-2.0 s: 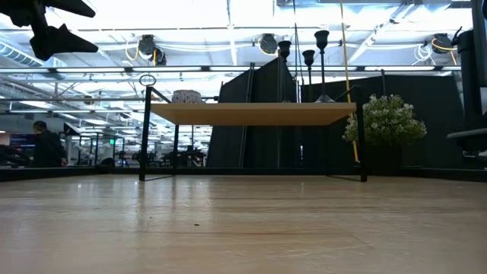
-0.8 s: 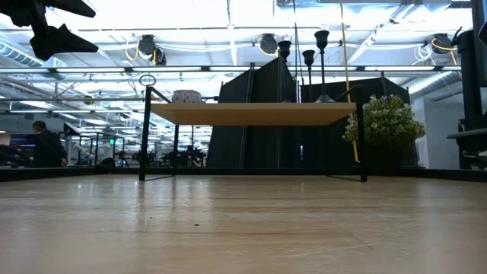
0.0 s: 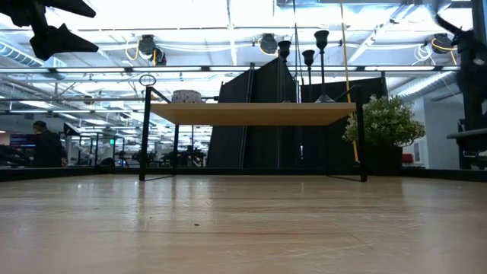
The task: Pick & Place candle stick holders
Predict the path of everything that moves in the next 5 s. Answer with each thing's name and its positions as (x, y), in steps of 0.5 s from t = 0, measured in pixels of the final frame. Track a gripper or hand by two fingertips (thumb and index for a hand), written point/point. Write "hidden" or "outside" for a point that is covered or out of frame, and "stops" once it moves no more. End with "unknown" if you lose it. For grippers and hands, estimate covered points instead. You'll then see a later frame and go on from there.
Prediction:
white speckled candle holder: hidden (389, 75) (277, 44) (233, 59) (229, 84) (230, 90) (230, 96) stops
robot's left gripper: (100, 49)/(95, 14) (100, 49)/(95, 14) (107, 32)/outside (123, 34)/outside (133, 45)/(131, 11) (134, 48)/(132, 13) (134, 48)/(130, 13) (133, 47)/(129, 11) (143, 22)/outside (177, 23)/outside (230, 52)/(249, 37)
robot's right gripper: outside (389, 82)/(393, 111) (261, 38)/(273, 59) (216, 65)/(232, 73) (222, 95)/(237, 97) (222, 98)/(237, 99) (221, 98)/(236, 98) (234, 77)/(243, 76) (248, 35)/(248, 35) (296, 8)/(296, 8) (326, 17)/(326, 17)

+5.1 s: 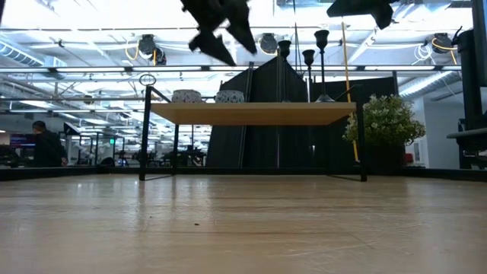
white speckled candle holder: (230, 100) (230, 100) (228, 100) (219, 99) (215, 101) stops
human hand: outside outside outside outside (385, 87)/(381, 89) outside outside outside (345, 117)/(341, 121) (340, 122)/(338, 130) (336, 126)/(335, 138)
robot's left gripper: (236, 63)/(255, 50) (231, 87)/(251, 82) (231, 99)/(253, 95) (216, 103)/(240, 102) (222, 84)/(246, 80) (231, 38)/(249, 27) (172, 23)/(184, 1) (116, 43)/(122, 15) (104, 64)/(111, 38) (99, 74)/(102, 43) (94, 56)/(85, 23)
robot's right gripper: (328, 17)/(328, 17) (329, 17)/(329, 17) (329, 18)/(329, 18) (329, 18)/(329, 18) (329, 18)/(329, 18) (334, 27)/(334, 27) (357, 22)/(357, 22) (386, 14)/(386, 15) (427, 29)/(425, 32) (443, 56)/(442, 59) outside

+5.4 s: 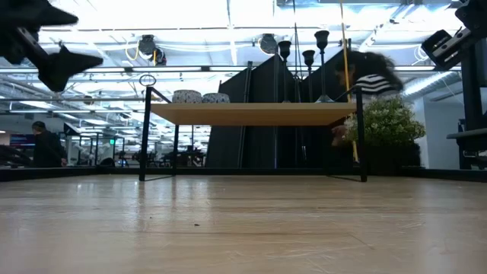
human hand: (333, 130)/(333, 145) (324, 144)/(326, 155) (316, 157)/(320, 166) (308, 170)/(314, 177) (302, 171)/(309, 177) (297, 171)/(303, 177) (292, 171)/(299, 177) (291, 171)/(297, 177) (295, 171)/(301, 177) (301, 168)/(305, 175) (298, 164)/(301, 172)
robot's left gripper: (100, 56)/(71, 13) (107, 74)/(90, 43) (102, 79)/(79, 48) stops
robot's right gripper: outside outside outside outside (485, 55)/(479, 57) (404, 84)/(403, 84) stops

